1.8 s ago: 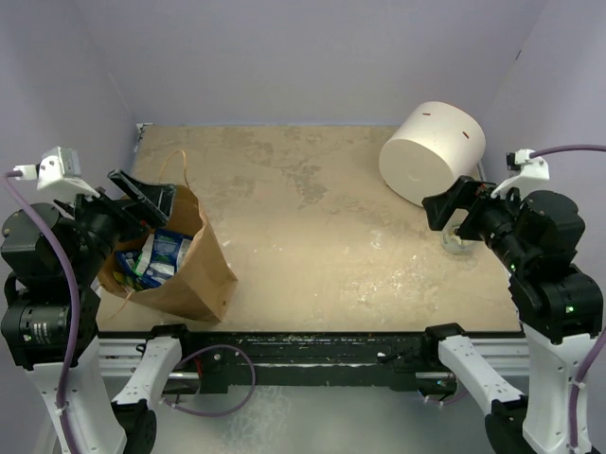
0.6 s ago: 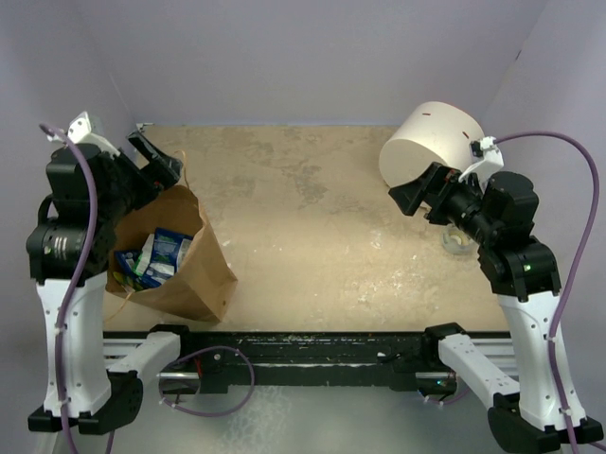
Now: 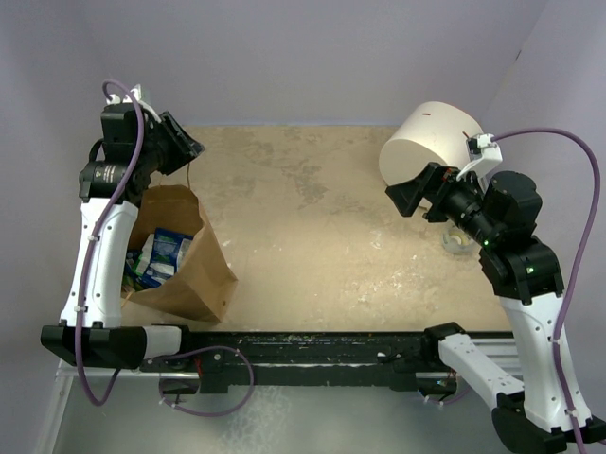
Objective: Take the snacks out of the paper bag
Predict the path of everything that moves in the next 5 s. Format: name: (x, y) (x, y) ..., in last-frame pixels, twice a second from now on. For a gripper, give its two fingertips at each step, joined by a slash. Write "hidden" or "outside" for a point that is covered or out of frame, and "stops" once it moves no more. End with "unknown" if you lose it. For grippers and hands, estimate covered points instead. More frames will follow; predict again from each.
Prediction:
brown paper bag: (170, 257) (176, 254) (208, 243) (257, 237) (280, 234) (281, 232) (281, 232) (282, 231) (287, 231) (296, 232) (300, 233)
blue snack packet with white label: (165, 255) (171, 251) (208, 234) (261, 226) (287, 227) (289, 228) (289, 228) (289, 228) (294, 229) (304, 230) (308, 232)
green Chuba cassava chips packet: (140, 268) (147, 264) (187, 243) (243, 228) (269, 224) (272, 224) (272, 224) (272, 224) (277, 223) (286, 223) (289, 224)
dark blue Burts crisp packet: (133, 265) (140, 260) (184, 232) (247, 213) (277, 208) (278, 208) (278, 208) (279, 208) (285, 208) (297, 209) (301, 210)
robot's left gripper: (191, 153)/(201, 147) (209, 152)/(209, 152) (231, 147)/(231, 147) (329, 176)/(329, 176) (374, 195)/(375, 194) (314, 177)/(340, 176) (221, 183)/(259, 180) (179, 215)/(216, 199) (208, 229)/(231, 209) (216, 201)/(227, 190) (217, 193)/(227, 184)
robot's right gripper: (389, 187)/(420, 188) (386, 186)/(416, 188) (374, 180)/(402, 183) (375, 181)/(403, 185) (387, 190)/(416, 194) (378, 191)/(406, 193) (353, 189)/(370, 194) (341, 189)/(345, 193) (357, 196)/(357, 196) (375, 202)/(375, 202) (376, 200)/(376, 200)

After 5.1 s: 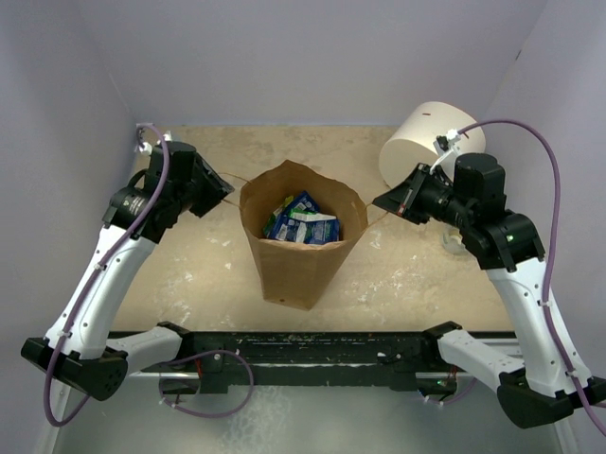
brown paper bag: (300, 233) (299, 233) (297, 233) (274, 225) (247, 224) (242, 227) (242, 226) (248, 231) (227, 225) (207, 219) (226, 232)
blue snack packet with white label: (309, 232) (308, 232) (307, 230) (282, 222) (248, 223) (244, 226) (243, 227) (251, 232) (235, 225) (220, 218) (232, 236)
green Chuba cassava chips packet: (290, 224) (289, 224) (289, 223) (268, 216) (236, 214) (232, 217) (231, 219) (236, 225) (225, 220) (213, 215) (222, 228)
dark blue Burts crisp packet: (302, 210) (301, 210) (300, 209) (274, 203) (242, 199) (238, 200) (236, 200) (241, 209) (231, 203) (222, 197) (227, 209)
robot's left gripper: (220, 197)/(230, 188) (228, 182)/(230, 179) (223, 175)/(223, 175) (203, 147)/(203, 147) (202, 152)/(202, 152) (234, 174)/(234, 174) (248, 185)/(248, 185) (258, 200)/(258, 200) (244, 173)/(244, 173) (236, 162)/(236, 162) (238, 194)/(238, 194)
robot's right gripper: (376, 199)/(376, 199) (375, 198)/(375, 198) (370, 193)/(370, 193) (342, 190)/(342, 190) (293, 220)/(293, 220) (317, 252)/(318, 252) (321, 258)/(322, 258) (324, 280)/(325, 280) (287, 259)/(288, 259) (228, 250)/(229, 250) (271, 275)/(286, 272)

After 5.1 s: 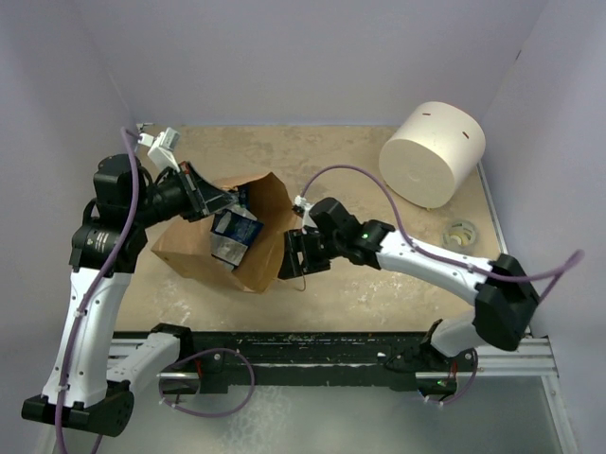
blue snack packet with white label: (234, 238) (234, 239) (234, 239) (232, 239) (232, 241) (232, 243) (232, 242) (232, 242) (235, 234) (266, 236) (327, 205)
robot's left gripper: (236, 197)/(236, 197) (238, 201)/(238, 201) (228, 201)/(228, 201) (223, 203)/(223, 203) (226, 205)/(226, 205) (228, 204)/(228, 204) (228, 203)/(228, 203) (227, 203)/(227, 203) (218, 200)/(218, 200) (210, 196)/(210, 196) (212, 198)/(212, 198)
robot's right gripper: (279, 277)/(297, 273) (307, 264)/(330, 253) (236, 253)/(254, 231) (241, 254)/(252, 231) (219, 248)/(229, 216) (205, 231)/(220, 201) (207, 227)/(222, 198) (209, 224)/(210, 221) (225, 215)/(225, 215) (259, 214)/(259, 214) (341, 169)/(341, 169)

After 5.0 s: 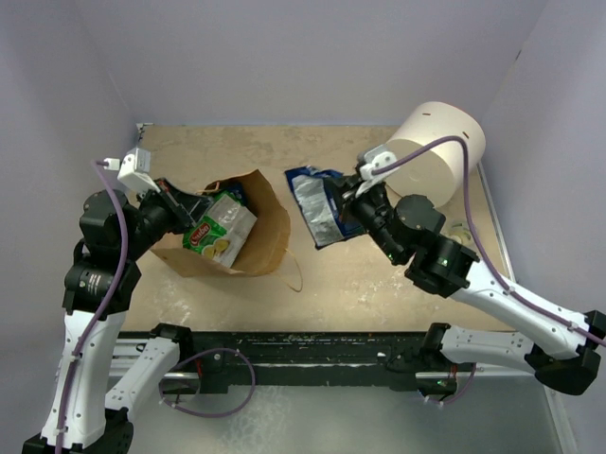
brown paper bag: (226, 229) (226, 229) (227, 231) (228, 234) (228, 235) (228, 236) (228, 237) (228, 238) (228, 238) (228, 238) (231, 248)
blue snack packet with white label: (327, 205) (333, 239) (353, 245) stops
green Chuba cassava chips packet: (220, 231) (220, 231) (222, 233) (225, 235) (227, 236) (228, 237) (229, 239) (228, 240) (227, 241) (225, 241) (236, 255)
dark blue Burts crisp packet: (225, 211) (225, 211) (227, 213) (228, 215) (228, 216) hidden hidden hidden hidden hidden (239, 241)
robot's left gripper: (212, 198)/(212, 198) (216, 198)/(216, 198) (221, 197)/(221, 197) (221, 199)/(221, 199) (224, 200)/(224, 200) (225, 198)/(225, 198) (227, 197)/(227, 197) (226, 197)/(226, 197) (224, 199)/(224, 199) stops
robot's right gripper: (327, 175)/(327, 175) (335, 202)/(335, 202) (352, 217)/(369, 216) (316, 206)/(336, 197) (253, 237)/(263, 213) (225, 255)/(228, 228) (221, 248)/(217, 217) (229, 224)/(226, 195) (226, 208)/(226, 206) (234, 212)/(234, 212) (245, 247)/(244, 243)

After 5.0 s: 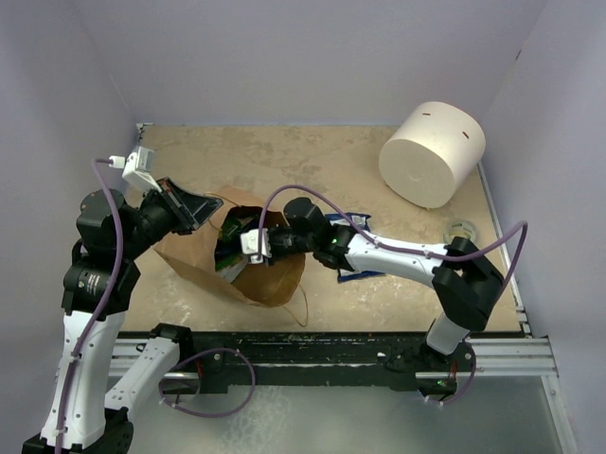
green Chuba cassava chips packet: (236, 255) (238, 264) (238, 264) (236, 262) (274, 245) (356, 199) (358, 185) (353, 185) (360, 187) (368, 190) (368, 202)
robot's right gripper: (248, 252)/(247, 246) (258, 262)/(255, 249) (252, 266)/(250, 257) (250, 262)/(250, 262) (268, 235)/(268, 235) (370, 159)/(370, 159) (374, 164)/(374, 164) (349, 173)/(349, 173) (357, 169)/(357, 169) (370, 165)/(370, 165) (364, 201)/(364, 201)

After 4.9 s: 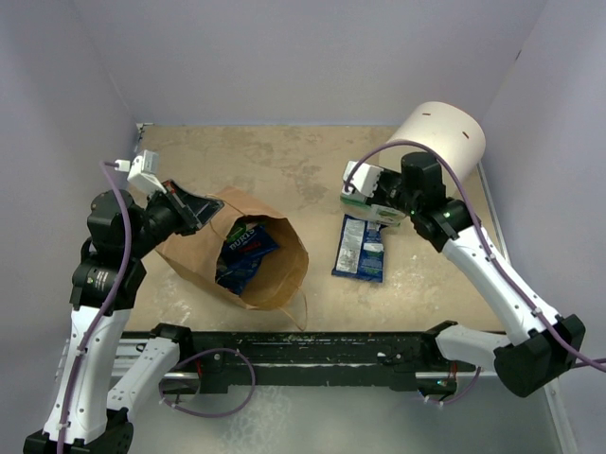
green Chuba cassava chips packet: (373, 196) (348, 228) (347, 247) (347, 253) (348, 254) stops
dark blue Burts crisp packet: (246, 249) (246, 249) (246, 249) (246, 249) (246, 249) (245, 248) (243, 249) (242, 250) (240, 254) (250, 250) (290, 228)
robot's left gripper: (221, 201)/(221, 201) (221, 201)/(221, 201) (220, 201)/(220, 201) (218, 203)/(218, 203) (218, 204)/(218, 204) (217, 205)/(217, 205) (217, 207)/(217, 207) (216, 210)/(216, 210) (211, 206)/(211, 206) stops
robot's right gripper: (374, 179)/(374, 179) (345, 244)/(345, 244) (346, 281)/(346, 280) (343, 297)/(342, 289) (344, 288)/(342, 275) (281, 286)/(274, 265) (256, 268)/(248, 250) (242, 260)/(239, 253) (241, 249)/(241, 249) (257, 253)/(257, 253) (306, 218)/(306, 218)

